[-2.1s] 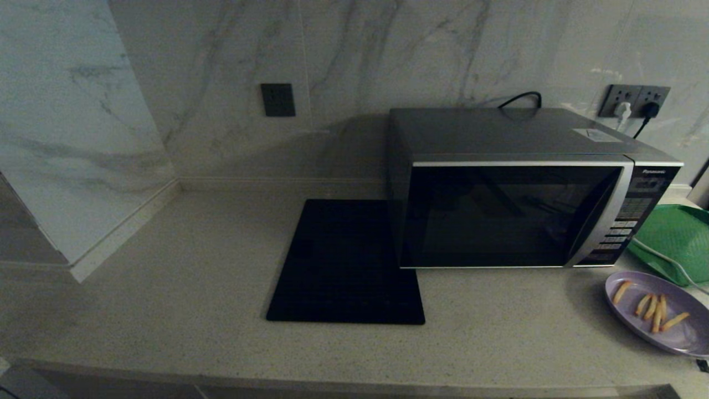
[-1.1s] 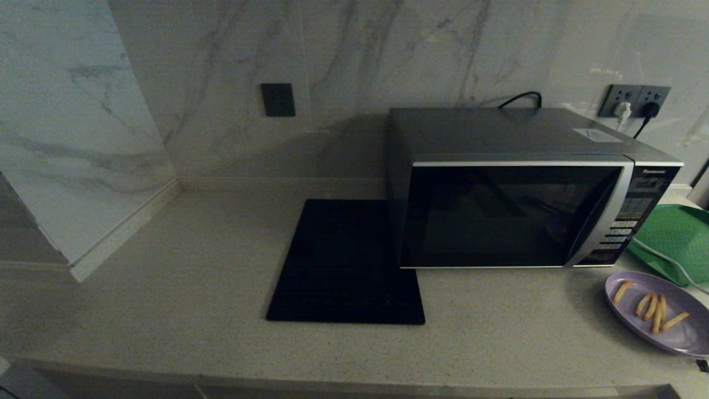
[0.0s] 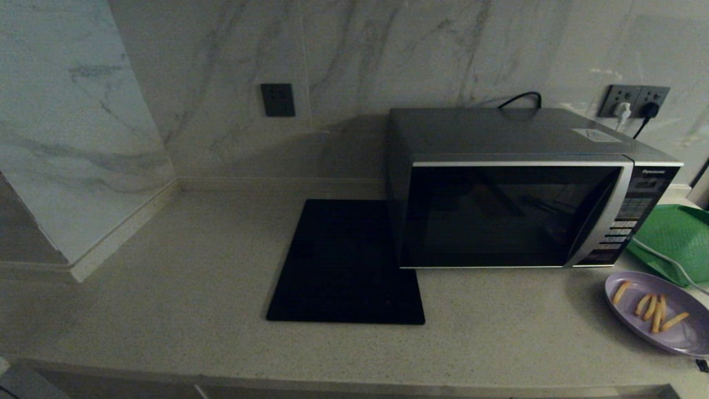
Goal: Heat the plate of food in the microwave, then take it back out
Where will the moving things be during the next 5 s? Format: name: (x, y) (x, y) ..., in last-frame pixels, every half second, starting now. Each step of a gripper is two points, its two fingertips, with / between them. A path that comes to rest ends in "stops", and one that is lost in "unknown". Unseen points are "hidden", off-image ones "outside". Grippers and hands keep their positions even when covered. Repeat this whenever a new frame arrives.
robot's right gripper: outside outside outside outside outside (649, 225)/(702, 228) (617, 208)/(687, 212) (604, 225)/(676, 231) (589, 224)/(658, 231) (583, 228)/(650, 235) (589, 228)/(655, 235)

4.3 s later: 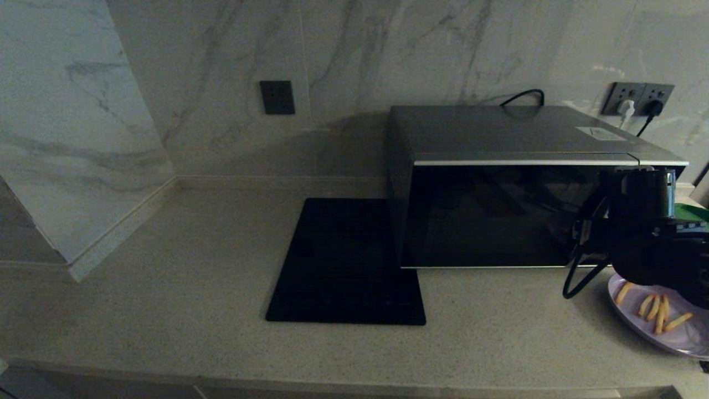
black glass microwave door: (508, 214) (508, 214) (508, 214) (509, 214) (509, 214) (511, 214) (515, 215) (517, 215) (518, 216) (522, 216) (528, 220)
robot's right gripper: (581, 227)/(649, 233) (588, 230)/(655, 236) (588, 227)/(654, 233) (594, 226)/(660, 233) (590, 226)/(653, 232) (599, 226)/(634, 230) (607, 227)/(623, 229) (600, 226)/(616, 228) (601, 227)/(616, 229) (619, 229)/(635, 231) (633, 231)/(648, 232)

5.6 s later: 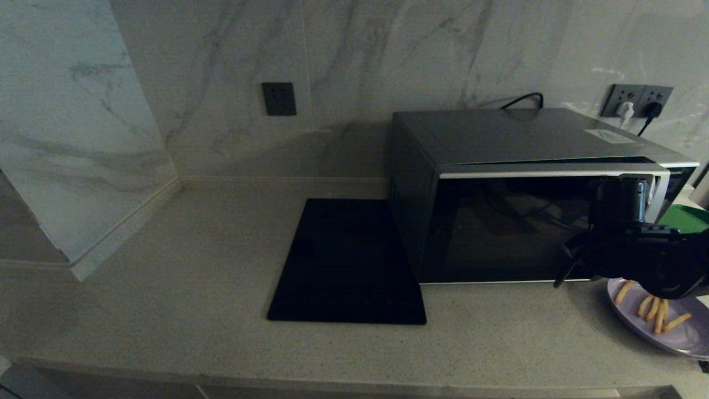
black glass microwave door: (535, 225) (540, 228) (558, 240) (567, 247) stops
robot's right gripper: (643, 236)/(656, 238) (636, 248)/(646, 249) (677, 261)/(687, 263) outside outside outside outside outside outside outside outside

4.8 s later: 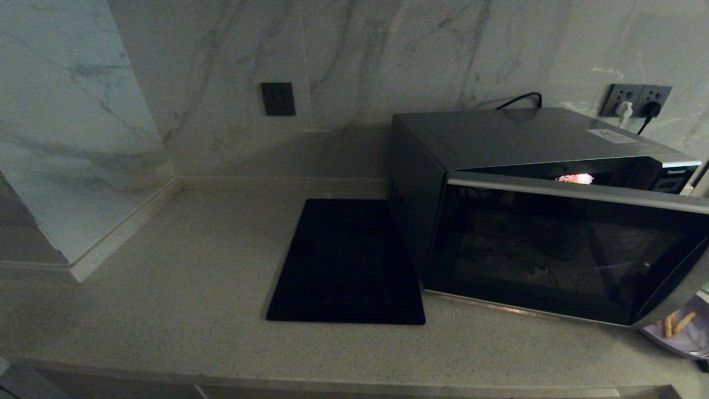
black glass microwave door: (569, 248) (569, 248) (569, 248) (565, 244) (561, 240) (560, 239) (558, 238) (558, 238) (559, 239) (562, 241) (568, 247)
robot's right gripper: outside outside outside outside (708, 222)/outside outside outside (689, 160)/(690, 161) (674, 172)/(675, 173) (661, 197)/(662, 197) (669, 197)/(670, 198)

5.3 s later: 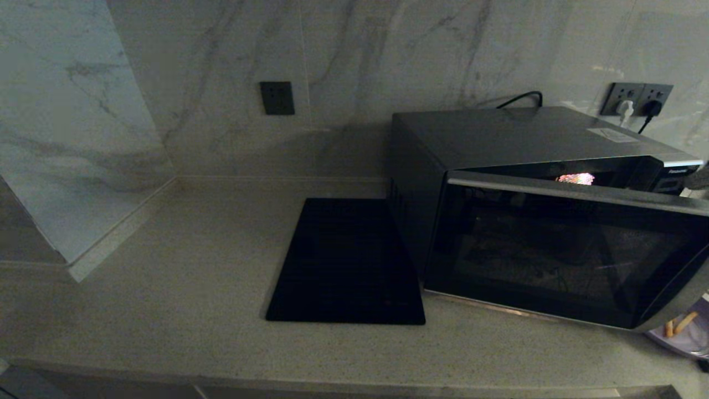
black glass microwave door: (572, 250) (570, 249) (567, 246) (566, 245) (567, 248) (573, 264) (580, 280) (579, 301) (563, 317) (541, 328) (525, 332)
robot's right gripper: (688, 189)/(690, 189) (699, 204)/(701, 205) (708, 168)/outside (695, 174)/(696, 175) (674, 191)/(675, 191) (685, 203)/(686, 203) outside outside outside outside outside

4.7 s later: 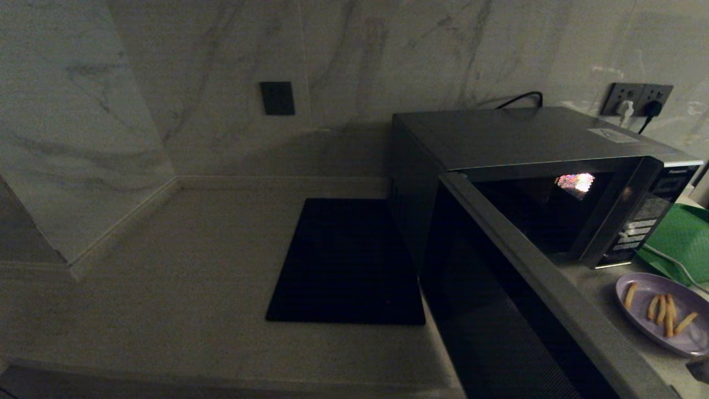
black glass microwave door: (532, 330) (519, 333) (517, 334) (516, 334) (510, 335) stops
robot's right gripper: outside outside (630, 375)/(629, 374) outside/(633, 398) outside outside (645, 361)/(644, 360) (706, 303)/(707, 303) outside outside outside

